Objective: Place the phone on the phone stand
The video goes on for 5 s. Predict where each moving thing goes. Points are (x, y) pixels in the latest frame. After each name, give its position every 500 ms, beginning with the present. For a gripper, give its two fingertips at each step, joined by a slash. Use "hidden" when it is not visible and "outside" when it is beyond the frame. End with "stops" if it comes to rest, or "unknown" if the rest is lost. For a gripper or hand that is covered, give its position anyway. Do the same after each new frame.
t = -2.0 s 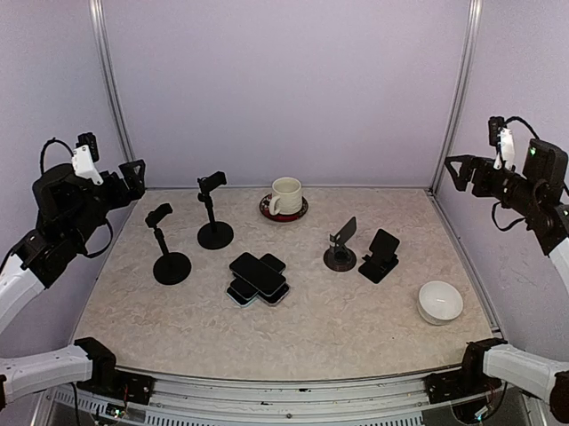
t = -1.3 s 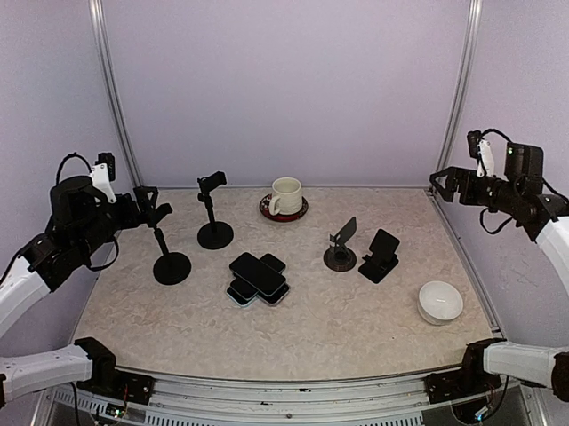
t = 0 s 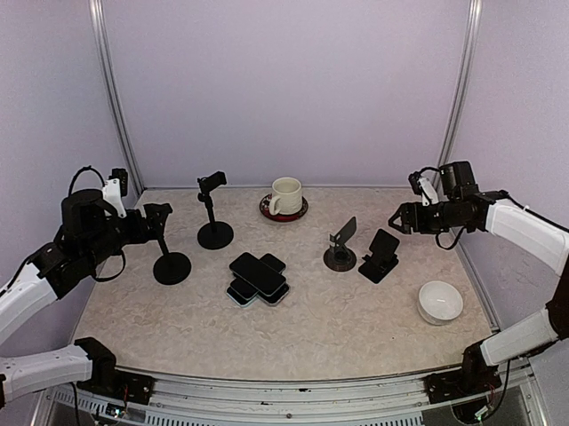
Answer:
black folding phone stand: (380, 256) (380, 256) (379, 256) (379, 255) (380, 254) (397, 217) (407, 194) (409, 189) (408, 188) stops
right gripper: (389, 221)/(390, 225) (389, 232)/(391, 237) (389, 234)/(391, 239) (389, 235)/(391, 239) (389, 235)/(391, 239) (406, 202)/(407, 206) (417, 181)/(418, 185) stops

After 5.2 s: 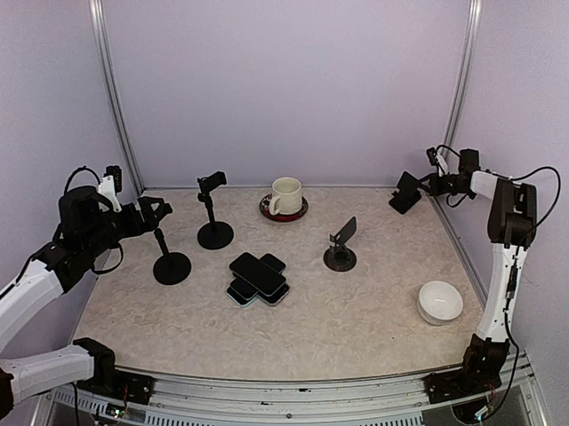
right gripper: (417, 181)/(418, 185) (417, 181)/(419, 185) (419, 179)/(421, 183) (420, 176)/(423, 180) (410, 173)/(412, 177) (389, 183)/(391, 188) (364, 203)/(366, 208) (345, 220)/(348, 226) (342, 226)/(344, 233) stops

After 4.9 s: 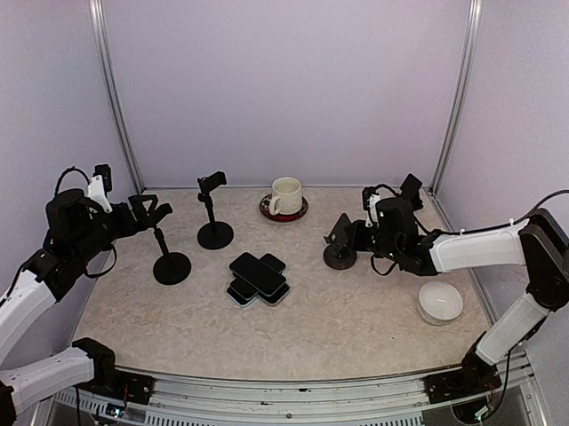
grey phone stand with round base: (340, 243) (341, 228) (374, 221) (401, 224) (413, 228) (422, 227) (428, 224) (427, 232) stops
right gripper: (344, 227)/(345, 232) (348, 213)/(349, 218) (384, 206)/(385, 209) (411, 208)/(412, 212) (424, 211)/(425, 215) (435, 211)/(435, 214) (439, 207)/(440, 211) (437, 216)/(438, 219) (437, 215)/(438, 219) (428, 205)/(431, 210) (404, 203)/(407, 207)

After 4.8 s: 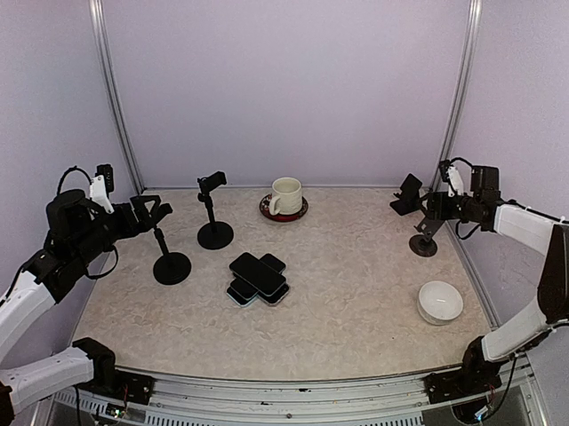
right gripper: (416, 201)/(419, 205) (389, 207)/(391, 210) (364, 217)/(367, 222) (332, 236)/(335, 241) (281, 252)/(288, 258) (257, 262)/(268, 271) (250, 272)/(263, 281) (249, 271)/(262, 283) (247, 271)/(262, 284) stops

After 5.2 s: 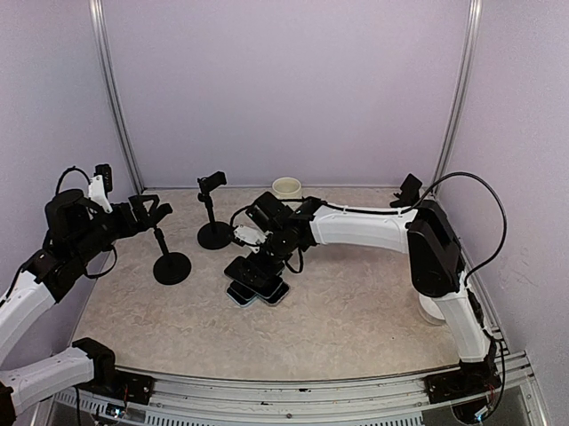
black smartphone: (253, 277) (253, 277) (253, 277) (253, 277) (253, 277) (255, 273) (262, 251) (266, 229) (251, 221) (238, 223) (229, 226)
left gripper: (157, 195)/(153, 199) (157, 195)/(153, 199) (156, 194)/(152, 198) (156, 194)/(152, 197) (156, 193)/(151, 197) (157, 193)/(153, 197) (168, 192)/(165, 197) (180, 192)/(178, 197) (196, 192)/(195, 197) (206, 193)/(207, 198) (212, 195)/(213, 201)
right gripper: (244, 272)/(261, 286) (248, 275)/(265, 289) (252, 280)/(268, 294) (255, 284)/(270, 297) (257, 287)/(271, 299) (258, 284)/(271, 293) (269, 270)/(280, 268) (276, 257)/(286, 243) (262, 255)/(274, 237) (252, 259)/(264, 235) (242, 261)/(256, 234)

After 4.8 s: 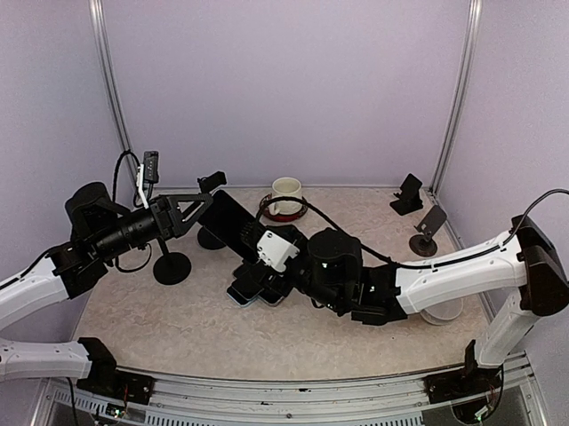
black smartphone: (229, 224) (227, 229) (226, 233) (225, 233) (225, 233) (224, 233) (223, 240) (206, 227) (188, 213) (179, 208) (169, 203)
left gripper: (211, 195)/(212, 201) (215, 196)/(216, 202) (219, 196)/(220, 202) (218, 195)/(218, 201) (218, 194)/(218, 200) (217, 194)/(217, 199) (217, 200)/(218, 204) (201, 191)/(202, 194) (179, 177)/(181, 181) (169, 173)/(171, 176) (160, 168)/(161, 172)
right gripper: (244, 260)/(258, 233) (237, 263)/(254, 236) (231, 264)/(252, 238) (230, 264)/(251, 237) (228, 264)/(250, 237) (227, 265)/(249, 236) (218, 269)/(244, 233) (221, 261)/(237, 225) (233, 213)/(244, 212) (227, 202)/(237, 200) (222, 191)/(231, 189)

